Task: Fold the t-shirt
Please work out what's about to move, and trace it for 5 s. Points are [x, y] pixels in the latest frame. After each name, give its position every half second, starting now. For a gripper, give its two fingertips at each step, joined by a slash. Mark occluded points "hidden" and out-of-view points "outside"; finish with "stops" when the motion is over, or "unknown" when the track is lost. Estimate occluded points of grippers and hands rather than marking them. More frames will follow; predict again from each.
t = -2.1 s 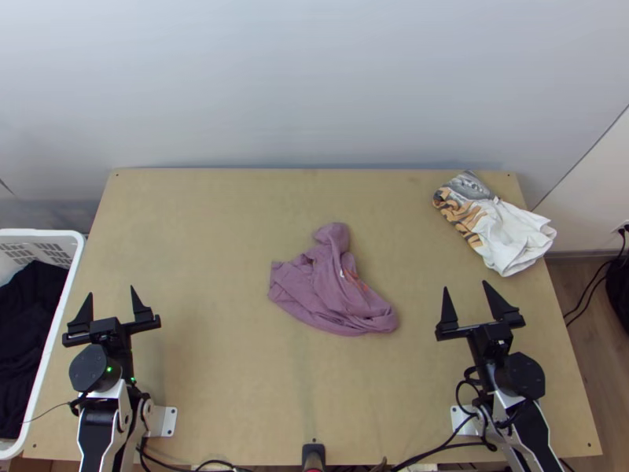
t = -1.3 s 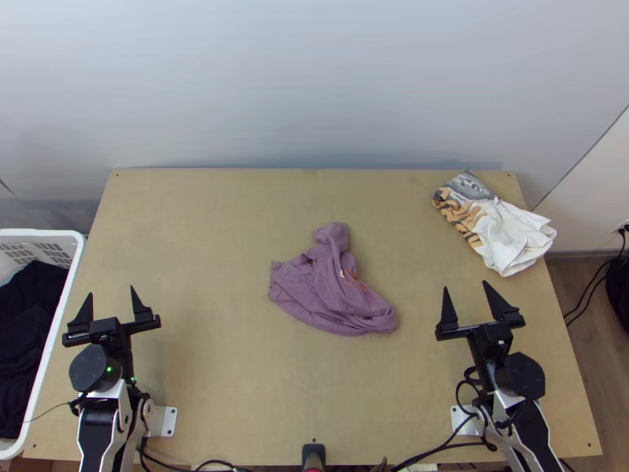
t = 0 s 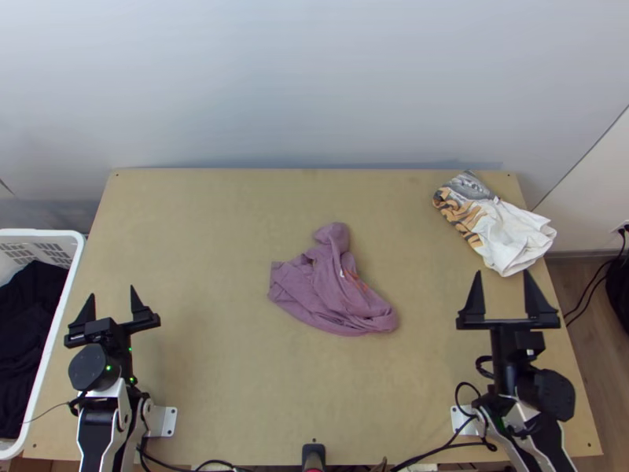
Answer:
purple t-shirt: [330, 289] [330, 289] [330, 289] [330, 289] [330, 289] [330, 289] [330, 289] [330, 289] [334, 285] [343, 276] [349, 270]
robot's left gripper: [101, 296]/[141, 288] [101, 286]/[141, 280] [138, 241]/[179, 239] [175, 234]/[213, 233] [174, 242]/[210, 240] [174, 245]/[210, 242] [175, 251]/[210, 249] [178, 253]/[213, 252] [187, 255]/[222, 256] [225, 256]/[258, 262] [258, 250]/[289, 258]
robot's right gripper: [476, 269]/[526, 268] [480, 235]/[531, 240] [443, 222]/[491, 222] [376, 219]/[417, 214] [306, 243]/[341, 234] [268, 280]/[299, 267] [262, 286]/[286, 274] [283, 266]/[284, 266] [302, 246]/[302, 246] [347, 214]/[347, 214] [367, 210]/[367, 210]

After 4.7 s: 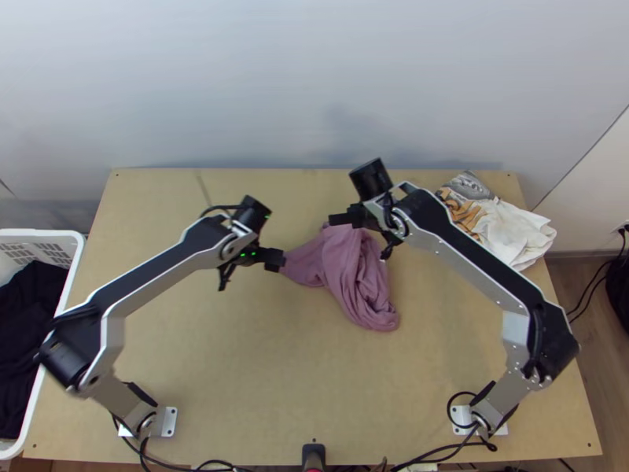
purple t-shirt: [348, 272] [350, 269] [353, 265] [354, 250] [338, 195] [306, 134] [313, 135] [320, 173] [297, 214] [294, 238] [290, 261]
robot's left gripper: [241, 254]/[272, 261] [270, 245]/[299, 253] [294, 253]/[301, 256] [295, 231]/[295, 231] [252, 144]/[252, 144] [159, 49]/[159, 49] [91, 5]/[91, 5] [133, 56]/[133, 56] [160, 121]/[160, 121] [167, 159]/[167, 159] [177, 177]/[177, 177]
robot's right gripper: [358, 211]/[358, 211] [370, 210]/[370, 210] [378, 207]/[378, 207] [385, 192]/[385, 192] [399, 131]/[399, 131] [453, 60]/[453, 60] [545, 9]/[545, 9] [524, 48]/[524, 48] [420, 92]/[420, 92] [374, 125]/[374, 125] [351, 143]/[365, 143]

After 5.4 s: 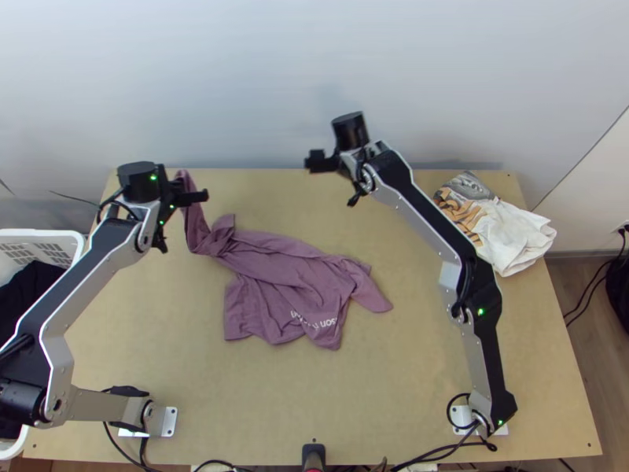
purple t-shirt: [285, 276] [285, 276] [285, 276] [285, 277] [285, 277] [285, 276] [283, 238] [280, 191] [278, 144] [299, 157] [295, 237]
robot's left gripper: [180, 180]/[180, 180] [180, 179]/[180, 179] [180, 183]/[180, 183] [180, 187]/[180, 187] [178, 190]/[178, 190] [175, 188]/[175, 188] [154, 169]/[154, 169] [124, 139]/[124, 139] [44, 69]/[44, 69] outside outside
robot's right gripper: [320, 153]/[350, 152] [266, 233]/[296, 218] [229, 317]/[253, 289] [221, 360]/[240, 330] [224, 349]/[239, 328] [237, 322]/[237, 321] [246, 252]/[246, 252] [334, 144]/[335, 144] [481, 51]/[481, 50] [613, 31]/[614, 31] outside

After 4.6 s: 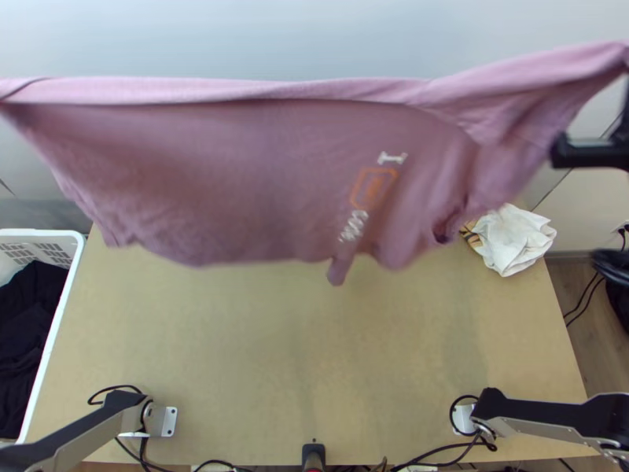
purple t-shirt: [305, 162] [292, 256] [307, 282] [310, 268] [309, 258] stops
robot's left gripper: outside outside [113, 185]/[113, 185] [172, 162]/[172, 162] [192, 150]/[192, 150] [198, 154]/[198, 154] [200, 159]/[201, 158] [187, 162]/[215, 153] [170, 197]/[200, 188] [173, 234]/[205, 227] [192, 258]/[217, 254]
robot's right gripper: outside [604, 140]/[605, 140] [469, 193]/[469, 193] [427, 165]/[427, 165] [410, 144]/[410, 144] [400, 145]/[400, 145] [396, 158]/[398, 158] [382, 155]/[411, 163] [381, 147]/[414, 158] [385, 156]/[419, 166] [393, 157]/[430, 165]

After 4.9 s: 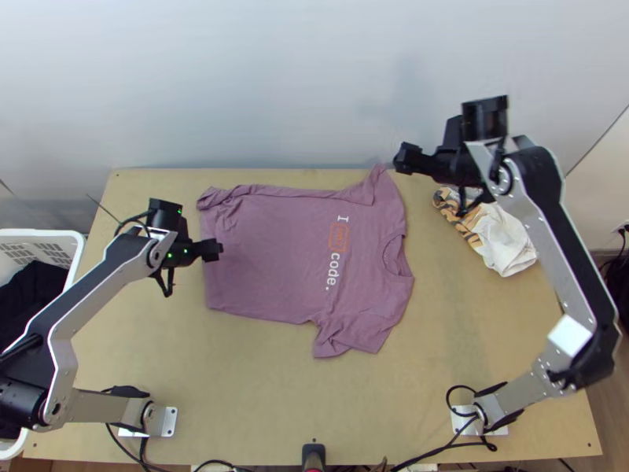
purple t-shirt: [310, 259] [310, 259] [310, 258] [314, 258] [318, 258] [318, 258] [318, 258] [318, 258] [315, 258] [309, 265] [306, 271]
robot's left gripper: [189, 256]/[215, 251] [198, 268]/[223, 265] [218, 272]/[223, 272] [257, 246]/[257, 246] [274, 246]/[302, 252] [217, 244]/[248, 245] [218, 260]/[245, 261] [231, 263]/[246, 264] [229, 278]/[229, 278] [184, 318]/[184, 318] [160, 338]/[171, 343]
robot's right gripper: [391, 158]/[427, 167] [400, 157]/[438, 165] [410, 157]/[448, 166] [416, 161]/[453, 170] [414, 170]/[452, 179] [409, 176]/[447, 185] [411, 177]/[449, 185] [412, 177]/[449, 185] [412, 176]/[450, 184] [403, 183]/[442, 189] [396, 197]/[435, 200]

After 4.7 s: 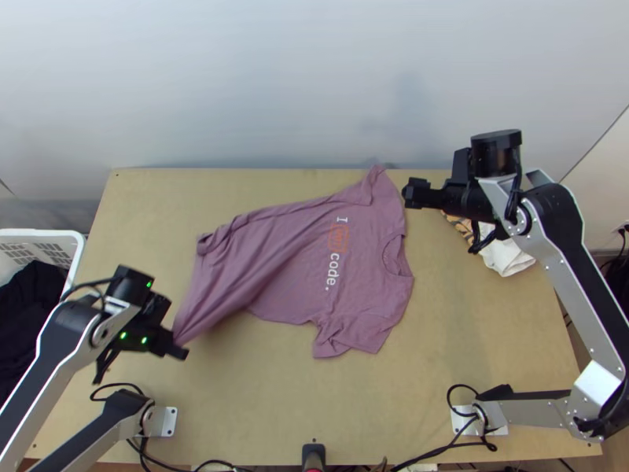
purple t-shirt: [307, 269] [305, 271] [303, 274] [303, 274] [303, 274] [302, 273] [299, 270] [299, 269] [296, 257] [295, 233] [297, 239]
robot's left gripper: [173, 338]/[173, 338] [150, 320]/[181, 328] [164, 256]/[196, 253] [189, 249]/[213, 246] [208, 241]/[208, 241] [203, 218]/[203, 218] [201, 206]/[201, 206] [200, 204]/[200, 204] [190, 195]/[190, 195] [176, 167]/[176, 167] [182, 162]/[182, 162]
robot's right gripper: [400, 189]/[438, 194] [396, 199]/[434, 202] [393, 200]/[431, 202] [394, 197]/[432, 201] [385, 191]/[421, 195] [362, 190]/[391, 194] [345, 192]/[371, 197] [354, 189]/[355, 189] [371, 157]/[371, 157] [383, 132]/[383, 132] [383, 141]/[383, 141]

